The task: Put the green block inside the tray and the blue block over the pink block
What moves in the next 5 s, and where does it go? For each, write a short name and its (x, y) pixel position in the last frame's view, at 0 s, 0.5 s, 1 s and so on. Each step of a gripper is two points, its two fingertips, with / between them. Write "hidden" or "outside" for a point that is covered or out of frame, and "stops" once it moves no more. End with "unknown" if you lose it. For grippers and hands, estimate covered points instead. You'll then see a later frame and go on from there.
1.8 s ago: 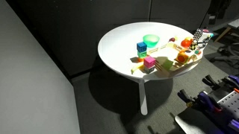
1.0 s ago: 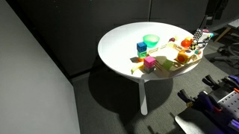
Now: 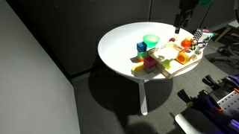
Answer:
gripper: (185, 28)/(177, 33) (183, 29)/(176, 35) (183, 29)/(175, 35) (175, 32)/(167, 37) (163, 36)/(155, 41) (154, 38)/(145, 43) (149, 38)/(140, 42) (148, 39)/(138, 44) (147, 42)/(138, 46) (145, 44)/(139, 47) (144, 44)/(138, 47)

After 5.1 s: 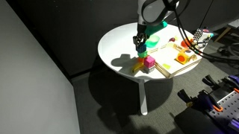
blue block: (141, 48) (144, 50) (147, 52) (148, 54) (148, 52) (149, 53) (150, 55) stops
gripper: (144, 44)/(138, 47) (147, 45)/(142, 48) (150, 50)/(145, 53) (151, 50)/(146, 54) (150, 48)/(145, 52) (152, 48)/(146, 52) (153, 51)/(148, 55) (153, 52)/(148, 56) (155, 50)/(147, 57) (153, 45)/(145, 52) (152, 41)/(143, 47)

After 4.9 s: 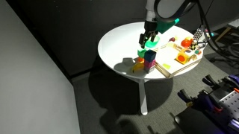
green block: (142, 53) (142, 53) (142, 53) (142, 53) (142, 53) (142, 53) (143, 52) (144, 51) (145, 50) (151, 53) (157, 56)
gripper: (152, 42)/(143, 48) (151, 40)/(142, 45) (151, 42)/(142, 46) (149, 44)/(140, 48) (148, 46)/(139, 50) (147, 47)/(138, 51) (146, 49)/(139, 52) (145, 50)/(140, 52) (148, 47)/(143, 50) (155, 47)/(150, 50) (161, 49)/(156, 51)

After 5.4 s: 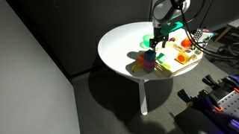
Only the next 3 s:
gripper: (163, 48)/(155, 52) (159, 43)/(150, 47) (159, 37)/(149, 42) (162, 35)/(152, 40) (170, 36)/(158, 41) (177, 32)/(164, 37) (180, 27)/(167, 33)

